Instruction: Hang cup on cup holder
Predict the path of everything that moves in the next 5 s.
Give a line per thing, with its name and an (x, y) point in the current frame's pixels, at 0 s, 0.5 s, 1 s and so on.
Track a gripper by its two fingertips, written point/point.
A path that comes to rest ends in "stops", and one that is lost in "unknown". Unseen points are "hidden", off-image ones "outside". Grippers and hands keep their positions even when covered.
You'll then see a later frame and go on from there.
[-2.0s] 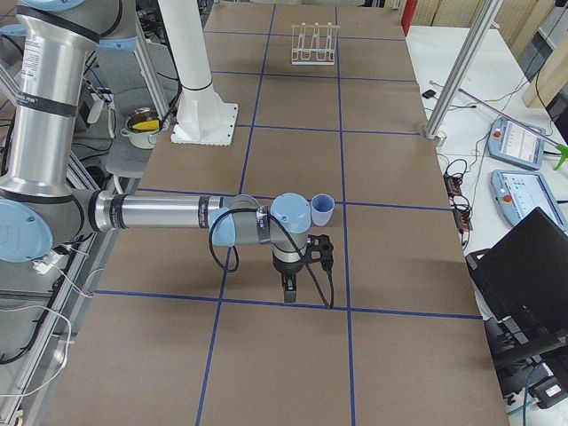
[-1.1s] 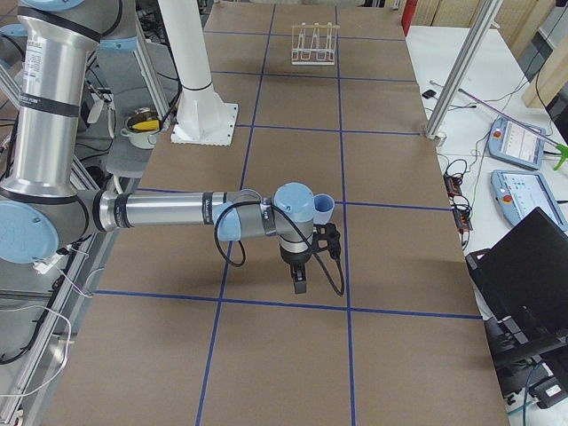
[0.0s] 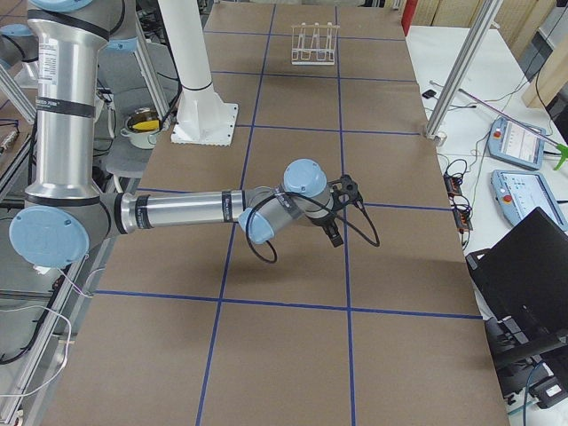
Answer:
light blue cup: hidden (322, 210) (321, 211) (320, 209) (319, 204) (332, 181) (343, 155) hidden hidden (327, 72) (314, 57)
robot's left gripper: outside outside outside outside outside outside outside outside outside outside (324, 3)/outside
robot's right gripper: (324, 213)/(337, 238) (328, 189)/(340, 211) (327, 198)/(337, 217) (323, 205)/(330, 219) (326, 205)/(326, 206) (334, 193)/(335, 194) (351, 158)/(351, 159) (351, 124)/(352, 125) (340, 97)/(340, 99) (326, 78)/(326, 79) (313, 65)/(313, 66)

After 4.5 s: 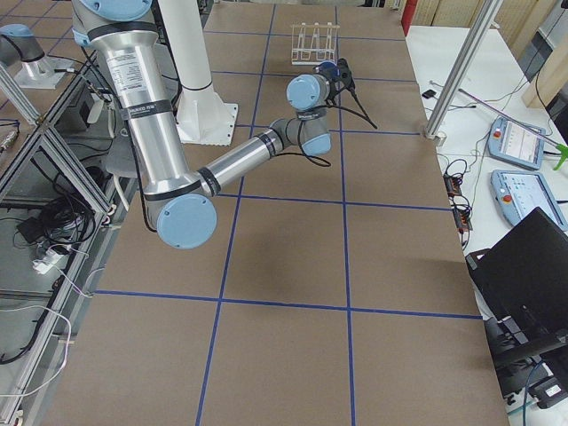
light blue cup: (327, 72) (313, 56) (300, 40) (291, 29) (283, 20) (287, 20) (290, 19) (291, 17) (291, 14) (288, 15) (285, 16)
robot's left gripper: outside (323, 3)/outside (318, 3)/outside (312, 4)/outside (304, 7)/outside (297, 13)/outside (291, 18)/outside (289, 19)/outside (286, 22)/outside stops
robot's right gripper: (325, 76)/(325, 78) (312, 64)/(312, 66) (303, 52)/(303, 54) (292, 43)/(293, 44) (287, 37)/(288, 38) (290, 37)/(291, 38) (294, 35)/(294, 36) (295, 32)/(296, 33) (294, 30)/(294, 31) (288, 33)/(288, 34) (287, 32)/(287, 33)

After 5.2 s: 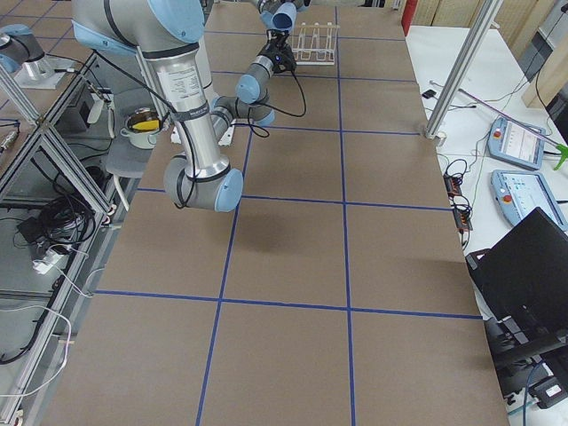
light blue cup: (284, 16) (284, 16) (285, 16) (289, 16) (297, 16) (306, 16) (315, 14) (324, 8) (327, 10) (332, 15) (332, 21)
robot's left gripper: (286, 23)/(291, 1) (286, 21)/(290, 5) (286, 21)/(290, 4) (286, 20)/(290, 3) (293, 16)/outside (306, 17)/(308, 3) (320, 6)/outside (326, 2)/outside (328, 4)/(326, 2) (334, 7)/(332, 9) (339, 7)/(337, 13)
robot's right gripper: (287, 32)/(287, 33) (287, 32)/(288, 33) (287, 24)/(292, 37) (300, 33)/(309, 57) (338, 70)/(342, 96) (356, 133)/(361, 158) (349, 201)/(360, 225) (336, 235)/(348, 262) (328, 245)/(340, 274) (326, 247)/(338, 276) (323, 250)/(334, 279)

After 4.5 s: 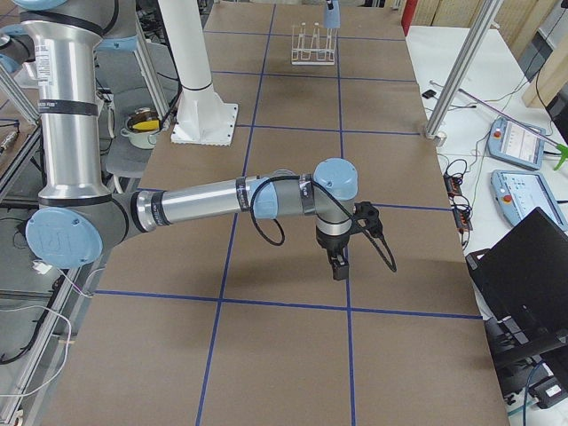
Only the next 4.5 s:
light blue cup: (332, 15) (332, 22) (331, 28) (331, 35) (332, 44) stops
robot's left gripper: (334, 7)/(332, 10) (339, 8)/(337, 14) (335, 19)/(333, 26) (335, 26)/(333, 33) (336, 36)/(334, 43) (339, 34)/(335, 43) (345, 11)/(341, 20) outside outside outside
robot's right gripper: (326, 248)/(337, 276) (323, 250)/(334, 279) (323, 250)/(334, 279) (324, 250)/(334, 279) (324, 250)/(334, 279) (323, 252)/(333, 282) (314, 266)/(323, 295) (310, 274)/(318, 305) stops

